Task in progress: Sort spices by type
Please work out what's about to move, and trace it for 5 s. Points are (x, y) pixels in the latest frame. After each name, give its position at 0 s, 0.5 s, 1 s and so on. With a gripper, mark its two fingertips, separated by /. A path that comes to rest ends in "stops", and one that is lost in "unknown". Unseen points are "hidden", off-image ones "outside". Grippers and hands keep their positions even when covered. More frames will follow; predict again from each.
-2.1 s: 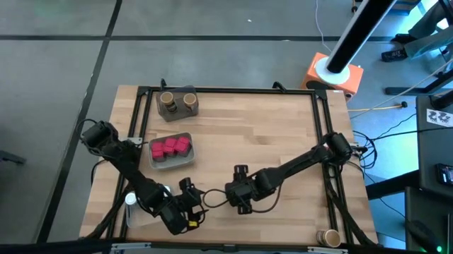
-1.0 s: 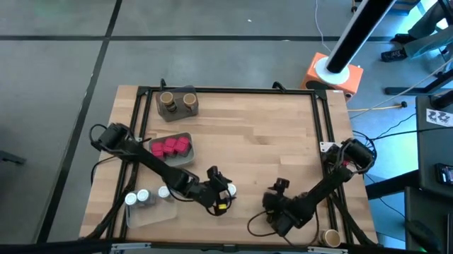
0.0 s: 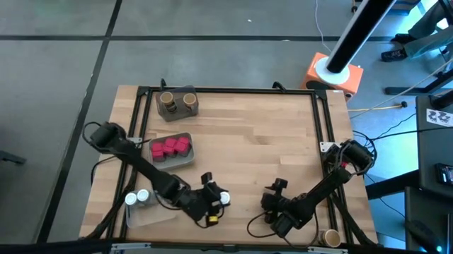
white-capped spice jar: (224, 199) (196, 207) (170, 212) (166, 208) (168, 207) (168, 208) (168, 208) hidden hidden hidden hidden
robot's left gripper: (229, 192)/(230, 202) (198, 206)/(198, 218) (172, 207)/(172, 218) (169, 203)/(170, 214) (172, 201)/(173, 212) (171, 201)/(172, 212) (172, 199)/(174, 214) (183, 200)/(184, 216) (204, 192)/(206, 208) (222, 192)/(224, 208) (234, 194)/(237, 209)
robot's right gripper: (261, 200)/(266, 187) (258, 202)/(263, 189) (255, 199)/(260, 187) (254, 198)/(258, 186) (253, 199)/(258, 187) (253, 199)/(258, 187) (253, 200)/(258, 187) (254, 201)/(258, 188) (266, 203)/(267, 189) (294, 207)/(293, 191) (325, 230)/(320, 214)

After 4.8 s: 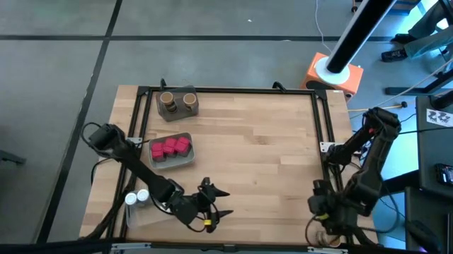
spice jar with tan lid: (328, 238) hidden hidden hidden hidden hidden hidden (323, 238) hidden (307, 223) (280, 201)
robot's left gripper: (230, 194)/(233, 210) (237, 191)/(241, 206) (237, 191)/(241, 206) (237, 191)/(241, 206) (237, 191)/(241, 206) (237, 191)/(241, 206) (237, 191)/(241, 205) (237, 191)/(241, 205) (237, 191)/(241, 205) (234, 194)/(237, 209) (220, 184)/(224, 199)
robot's right gripper: (313, 219)/(310, 202) (333, 245)/(328, 228) (335, 244)/(332, 227) (334, 247)/(332, 230) (338, 248)/(335, 230) (340, 250)/(337, 228) outside/(335, 232) outside/(328, 232) (326, 250)/(323, 231) (309, 232)/(307, 216) (278, 201)/(276, 187)

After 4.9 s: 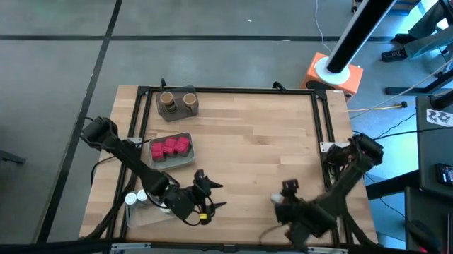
spice jar with tan lid: (280, 201) hidden hidden hidden (237, 138) stops
robot's left gripper: (224, 187)/(227, 202) (204, 168)/(209, 182) (202, 161)/(208, 174) (202, 151)/(208, 163) (206, 145)/(213, 158) (226, 141)/(230, 155) (233, 130)/(237, 142) (238, 127)/(242, 139) (239, 128)/(243, 139) (241, 125)/(246, 137) (239, 125)/(246, 141)
robot's right gripper: (284, 208)/(282, 194) (255, 172)/(255, 158) (238, 147)/(241, 134) (238, 144)/(241, 132) (248, 144)/(250, 130) (265, 148)/(267, 134) (261, 150)/(265, 138) stops

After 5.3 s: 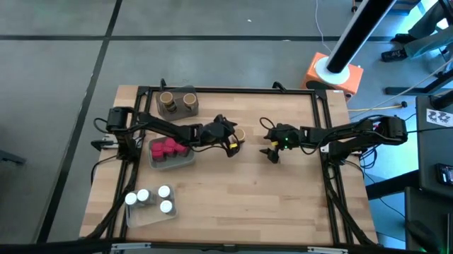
spice jar with tan lid: (237, 138) (237, 137) (237, 133) (235, 132) (223, 121) (200, 111) (178, 102) (167, 98) stops
robot's left gripper: (238, 125)/(245, 141) (237, 126)/(244, 142) (238, 125)/(245, 139) (239, 126)/(244, 135) (224, 113)/(231, 122) (182, 96)/(192, 102) (173, 95)/(185, 100) (170, 97)/(181, 100) (166, 101)/(177, 103) (168, 98)/(180, 101) (184, 98)/(194, 105)

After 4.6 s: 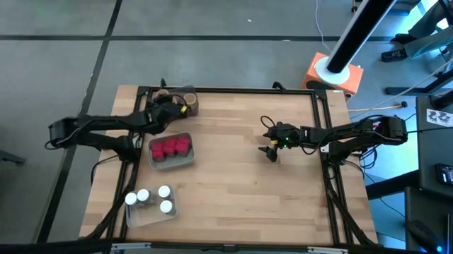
robot's left gripper: (168, 97)/(181, 100) (192, 105)/(198, 113) (198, 135)/(198, 136) (188, 136)/(188, 136) (183, 134)/(183, 135) (183, 135)/(183, 135) stops
robot's right gripper: (259, 148)/(263, 136) (257, 146)/(262, 134) (258, 139)/(260, 130) (274, 131)/(274, 131) (283, 133)/(284, 131) stops

